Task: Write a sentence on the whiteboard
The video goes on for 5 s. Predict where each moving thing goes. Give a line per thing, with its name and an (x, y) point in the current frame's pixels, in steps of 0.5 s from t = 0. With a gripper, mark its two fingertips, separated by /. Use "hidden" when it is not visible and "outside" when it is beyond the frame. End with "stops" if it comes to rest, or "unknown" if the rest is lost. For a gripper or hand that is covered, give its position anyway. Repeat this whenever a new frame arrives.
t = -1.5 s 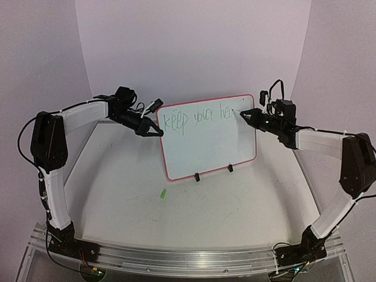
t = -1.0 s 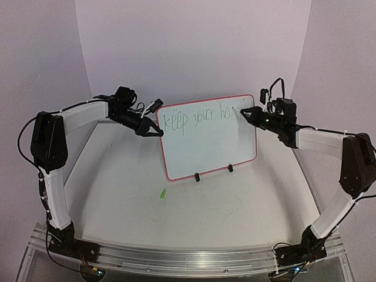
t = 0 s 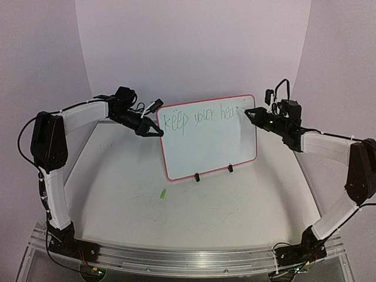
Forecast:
white marker pen: (246, 112) (245, 113) (243, 113) (243, 117) (244, 117) (244, 111) (245, 111) (247, 115) (254, 100) (240, 110) (206, 145)
right gripper: (244, 112)/(246, 110) (243, 113)/(244, 110) (242, 113)/(243, 111) (241, 117)/(242, 114) (242, 117)/(244, 115) (242, 111)/(243, 108) (243, 111)/(244, 109) (245, 115)/(246, 112) (252, 100)/(253, 98) (238, 111)/(239, 109) (204, 146)/(205, 143)

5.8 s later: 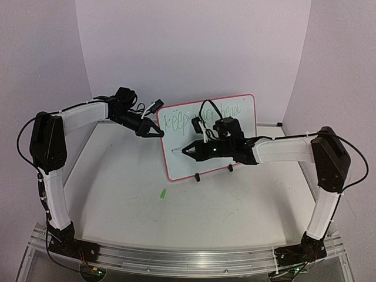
white marker pen: (184, 151) (183, 151) (182, 152) (182, 156) (182, 155) (184, 156) (186, 158) (187, 160) (185, 158) stops
right gripper: (182, 152)/(183, 150) (180, 152)/(181, 149) (179, 153)/(180, 151) (179, 157)/(180, 155) (179, 156)/(180, 154) (181, 157)/(182, 155) (183, 159)/(184, 157) (184, 160)/(185, 158) (182, 159)/(183, 157) stops

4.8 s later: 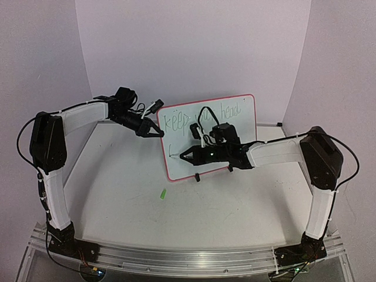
white marker pen: (182, 156) (182, 159) (184, 159) (187, 151) (188, 153) (189, 157) (189, 159) (188, 153) (190, 152) (192, 152) (194, 152)
right gripper: (180, 157)/(180, 155) (180, 160)/(180, 158) (182, 160)/(183, 158) (184, 152)/(185, 150) (185, 154)/(186, 152) (186, 157)/(187, 156) (186, 159)/(187, 157) (186, 154)/(186, 151) (188, 153)/(188, 151) (190, 153)/(190, 151) (192, 153)/(193, 150)

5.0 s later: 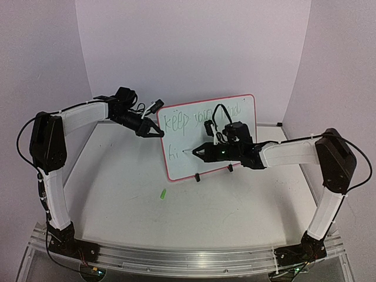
white marker pen: (194, 152) (194, 153) (192, 156) (193, 156) (194, 152) (194, 157) (193, 166) (192, 160) (200, 148) (200, 145) (199, 145)
right gripper: (192, 153)/(193, 150) (191, 154)/(192, 152) (190, 156)/(190, 155) (191, 157)/(191, 155) (192, 153)/(193, 151) (192, 158)/(193, 156) (191, 167)/(191, 164) (190, 161)/(190, 158) (198, 149)/(199, 147) (198, 146)/(199, 144) (196, 146)/(197, 144)

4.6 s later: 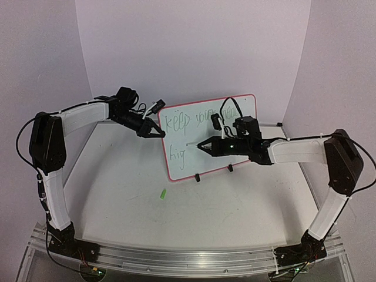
white marker pen: (200, 146) (199, 145) (199, 151) (198, 156) (199, 156) (201, 157) (203, 159) (206, 157) stops
right gripper: (197, 147)/(198, 145) (196, 146)/(197, 143) (196, 152)/(197, 150) (196, 157)/(196, 154) (197, 157)/(197, 154) (199, 159)/(199, 156) (201, 160)/(202, 158) (204, 158)/(204, 156) stops

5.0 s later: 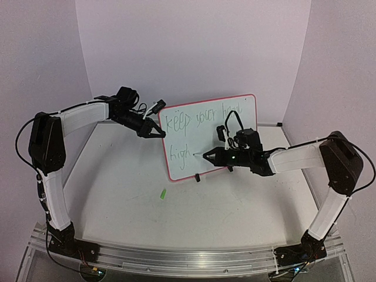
white marker pen: (205, 156) (216, 136) (223, 130) (232, 133) (234, 143) (234, 147) (234, 149) (234, 150) (234, 151) (233, 150) (227, 155)
green marker cap: (163, 194) (163, 194) (163, 194) (163, 194) (163, 194) (163, 194) hidden hidden hidden hidden (172, 180)
left gripper: (165, 136)/(163, 133) (166, 137)/(163, 133) (160, 148)/(159, 145) (157, 161)/(158, 157) (164, 189)/(168, 184) (164, 197)/(169, 187) (163, 202)/(168, 188) (163, 204)/(168, 190) (162, 205)/(167, 193) (160, 198)/(163, 192) (170, 184)/(170, 180)
right gripper: (203, 157)/(203, 155) (214, 136)/(214, 134) (222, 130)/(222, 128) (230, 133)/(231, 130) (232, 143)/(233, 140) (232, 147)/(233, 144) (232, 149)/(233, 147) (232, 150)/(233, 147) (232, 151)/(233, 148) (231, 151)/(232, 148) (226, 155)/(226, 153)

